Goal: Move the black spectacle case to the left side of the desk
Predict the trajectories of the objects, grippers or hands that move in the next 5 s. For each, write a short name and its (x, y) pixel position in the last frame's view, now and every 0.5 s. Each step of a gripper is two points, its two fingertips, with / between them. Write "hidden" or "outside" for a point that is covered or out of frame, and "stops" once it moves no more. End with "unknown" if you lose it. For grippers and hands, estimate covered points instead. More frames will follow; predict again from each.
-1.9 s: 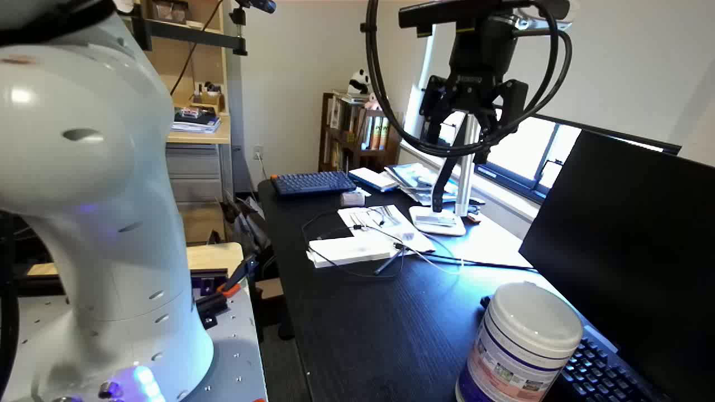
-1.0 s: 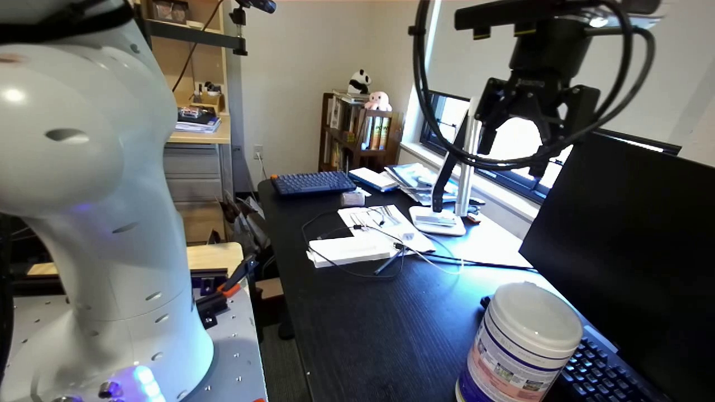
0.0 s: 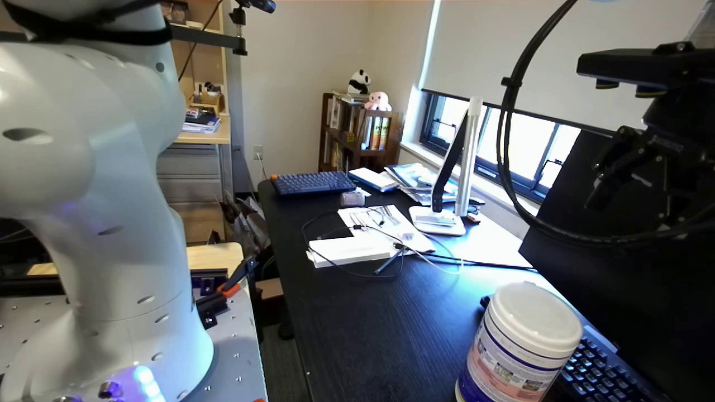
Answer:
gripper: (641, 252)/(596, 213) (663, 286)/(640, 242) outside/(701, 360) outside/(706, 362) outside outside outside outside outside outside outside

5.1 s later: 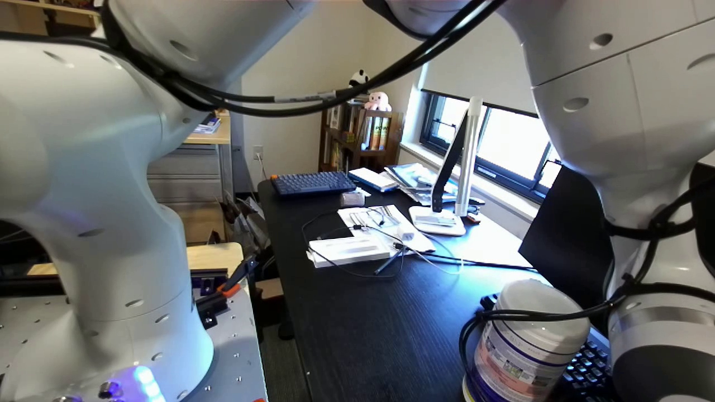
black spectacle case: hidden hidden hidden (639, 365) (602, 334) (555, 295) (509, 255) (470, 226) (431, 197) (399, 195) (370, 202)
gripper: outside outside outside outside (577, 357)/(623, 319) (535, 337)/(574, 297) (495, 290)/(521, 255) (433, 196)/(441, 171) (426, 205)/(433, 180) (377, 218)/(375, 196) (370, 220)/(366, 199)

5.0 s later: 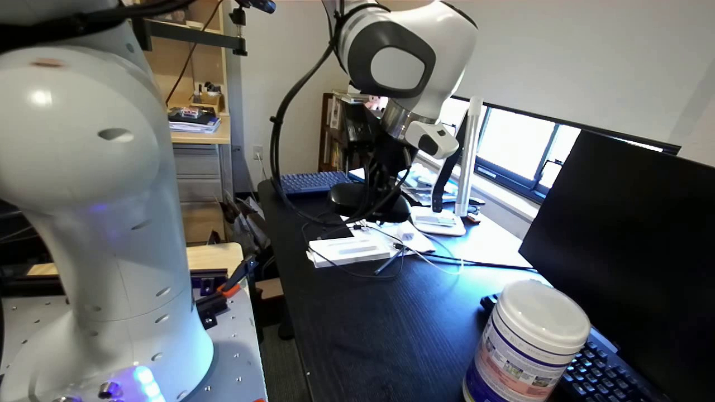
black spectacle case: (370, 202) (356, 202) (365, 230) (362, 233) (356, 228) (352, 225) (349, 227) (347, 231) (345, 233) stops
gripper: (370, 220)/(366, 199) (359, 216)/(349, 198) (369, 243)/(360, 226) (367, 245)/(358, 229) (360, 238)/(354, 222) (354, 237)/(350, 221) (350, 234)/(347, 218) (350, 243)/(348, 227) (347, 242)/(344, 223) (348, 238)/(344, 217) (357, 186)/(353, 165)

